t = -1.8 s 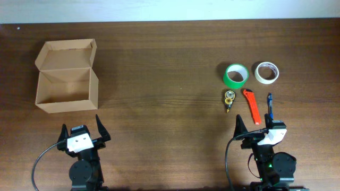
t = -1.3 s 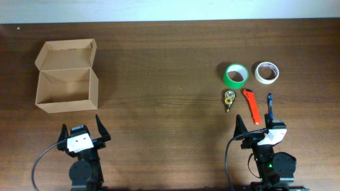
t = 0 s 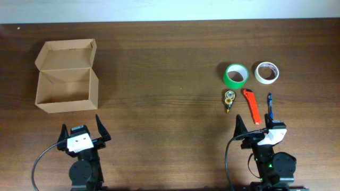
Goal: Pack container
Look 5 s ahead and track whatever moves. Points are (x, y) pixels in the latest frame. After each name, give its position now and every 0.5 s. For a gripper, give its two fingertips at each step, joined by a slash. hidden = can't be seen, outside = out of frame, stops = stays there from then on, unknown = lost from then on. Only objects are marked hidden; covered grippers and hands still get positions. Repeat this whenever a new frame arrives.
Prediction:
robot's left gripper: (65, 126)/(94, 116) (65, 126)/(94, 116) (65, 126)/(94, 116) (65, 126)/(94, 116) (68, 123)/(98, 115) (67, 114)/(97, 107) (70, 59)/(102, 54) (85, 55)/(113, 52) (76, 83)/(99, 79) (81, 93)/(100, 90) (92, 90)/(92, 90)
robot's right gripper: (239, 116)/(265, 115) (239, 116)/(265, 115) (239, 116)/(265, 115) (239, 116)/(265, 115) (239, 116)/(265, 115) (243, 110)/(270, 110) (260, 68)/(287, 76) (258, 71)/(283, 80) (259, 81)/(284, 91) (255, 85)/(278, 95) (255, 86)/(278, 95)

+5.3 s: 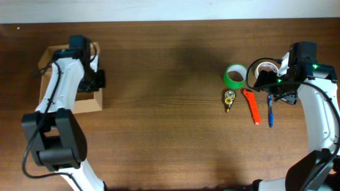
open cardboard box: (71, 79) (105, 43) (152, 51) (190, 74) (188, 78) stops
robot's left gripper: (98, 88)/(98, 88) (137, 55)/(137, 55) (189, 72)/(189, 72) (211, 94)/(211, 94) (211, 96)/(211, 96) (204, 81)/(223, 86) (174, 16)/(200, 19) (59, 25)/(83, 20) (61, 77)/(85, 70) (65, 86)/(89, 79) (65, 86)/(89, 79)
robot's right gripper: (255, 86)/(278, 95) (265, 84)/(290, 94) (311, 80)/(337, 98) (307, 80)/(332, 98) (306, 81)/(331, 99) (306, 80)/(332, 98) (304, 77)/(324, 92) (245, 72)/(266, 76) (240, 71)/(259, 75) (241, 78)/(258, 81) (242, 80)/(252, 82)

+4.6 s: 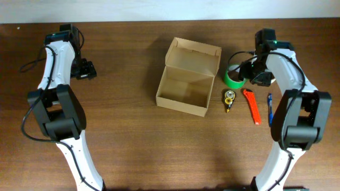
green tape roll: (235, 76) (235, 78) (235, 80) (244, 58) (221, 45) (196, 53) (184, 65) (174, 77) (173, 81) (180, 80) (178, 80)
yellow correction tape dispenser: (229, 100) (229, 104) (228, 107) stops
robot's right gripper: (241, 80)/(257, 84) (244, 80)/(250, 81) (247, 80)/(247, 80) (257, 55)/(257, 55) (242, 42)/(242, 42) (199, 56)/(199, 56) (196, 67)/(196, 67) (185, 76)/(186, 76) (187, 80)/(187, 80) (192, 80)/(192, 80) (190, 78)/(190, 78)

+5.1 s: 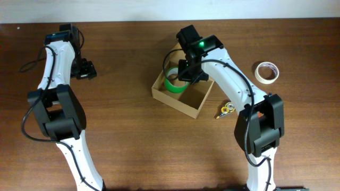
green tape roll: (176, 80) (173, 85) stops
robot's right gripper: (188, 79)/(188, 79) (185, 84)/(185, 84) (184, 85)/(184, 85) (180, 84)/(187, 84) (196, 62)/(205, 61) (271, 52)/(289, 57) (276, 70)/(288, 76) (270, 68)/(281, 74) (271, 77)/(279, 83) (273, 84)/(274, 85) (276, 83)/(276, 83)

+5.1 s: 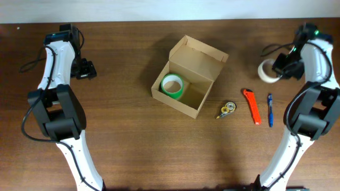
white tape roll: (270, 71) (252, 28) (185, 53) (174, 71) (175, 79) (175, 82) (173, 84) stops
robot's right gripper: (278, 77)/(278, 77) (261, 30)/(262, 30) (195, 53)/(195, 53) (184, 70)/(185, 70) (185, 77)/(186, 77) (185, 81)/(186, 81) (183, 83)/(183, 83) (178, 85)/(186, 82) (183, 66)/(193, 63) (258, 53)/(274, 52) (238, 105)/(252, 113)

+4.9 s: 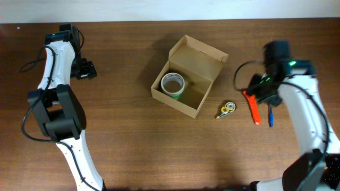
yellow correction tape dispenser: (227, 109) (227, 109) (228, 110) (228, 110) (230, 109) (231, 107) (234, 99) (231, 81) (216, 76) (205, 84) (198, 90)
robot's right gripper: (247, 96)/(262, 102) (225, 109)/(236, 119) (223, 107)/(233, 117) (224, 107)/(233, 118) (225, 107)/(233, 115) (228, 106)/(231, 109) (229, 104)/(233, 106) (236, 75)/(240, 77) (202, 77)/(207, 79) (199, 81)/(203, 83) (192, 89)/(197, 91)

